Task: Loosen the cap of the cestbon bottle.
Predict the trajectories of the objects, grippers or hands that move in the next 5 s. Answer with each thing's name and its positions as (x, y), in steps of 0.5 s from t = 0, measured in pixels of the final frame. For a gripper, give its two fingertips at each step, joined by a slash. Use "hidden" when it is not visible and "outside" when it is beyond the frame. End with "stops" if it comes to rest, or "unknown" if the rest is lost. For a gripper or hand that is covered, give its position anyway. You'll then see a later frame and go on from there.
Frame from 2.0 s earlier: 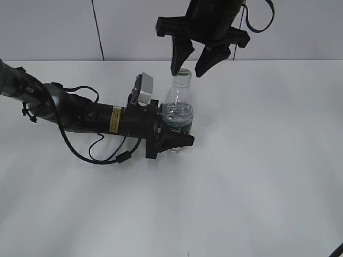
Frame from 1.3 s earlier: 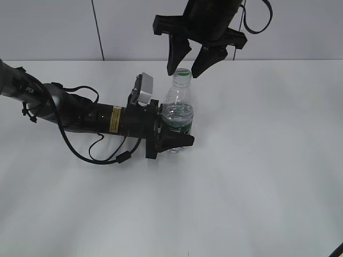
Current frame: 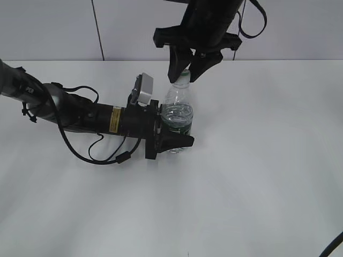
white and green bottle cap: (182, 76) (181, 76) (181, 76) (180, 76) (180, 67) hidden (251, 35) (270, 69) (283, 108) (283, 125) (281, 131)
robot's right gripper: (172, 81)/(187, 81) (175, 85)/(182, 77) (178, 86)/(179, 76) (179, 86)/(178, 75) (180, 80)/(178, 68) (183, 67)/(184, 55) (224, 45)/(234, 39) (269, 72)/(282, 71) (270, 115)/(283, 115) (277, 125)/(290, 125) (274, 133)/(287, 133)

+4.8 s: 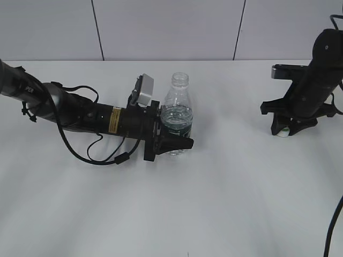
robot's left gripper: (193, 130)/(193, 143) (193, 130)/(193, 143) (193, 130)/(193, 143) (193, 130)/(193, 144) (193, 130)/(193, 144) (193, 130)/(193, 144) (193, 130)/(193, 146) (193, 129)/(194, 147) (190, 114)/(191, 132) (191, 91)/(193, 107) (192, 73)/(195, 86)
robot's right gripper: (275, 134)/(287, 134) (274, 132)/(287, 132) (274, 132)/(287, 132) (273, 133)/(288, 133) (271, 124)/(292, 124) (293, 68)/(318, 67) (297, 64)/(322, 62) (296, 65)/(322, 63) stops

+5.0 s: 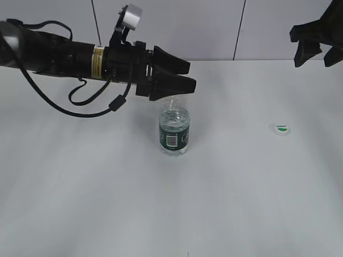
robot's left gripper: (192, 73)/(195, 86) (179, 43)/(183, 52) (137, 29)/(146, 33) (122, 34)/(135, 37) (120, 30)/(133, 32) (118, 30)/(132, 32) (119, 30)/(133, 32) (124, 35)/(136, 38) (125, 41)/(136, 45) (126, 41)/(137, 46) (113, 29)/(129, 30)
robot's right gripper: (298, 66)/(324, 65) (308, 59)/(335, 57) (309, 59)/(337, 58) (284, 63)/(313, 61) (315, 87)/outside outside outside stops

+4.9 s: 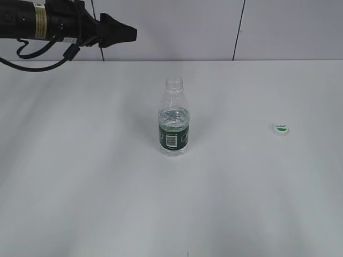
robot's left gripper: (121, 33)/(134, 36) (47, 29)/(72, 27) (40, 37)/(67, 38) (33, 77)/(61, 80) (24, 98)/(54, 100) (13, 107)/(45, 110) (9, 102)/(43, 102) outside/(5, 131) outside outside outside

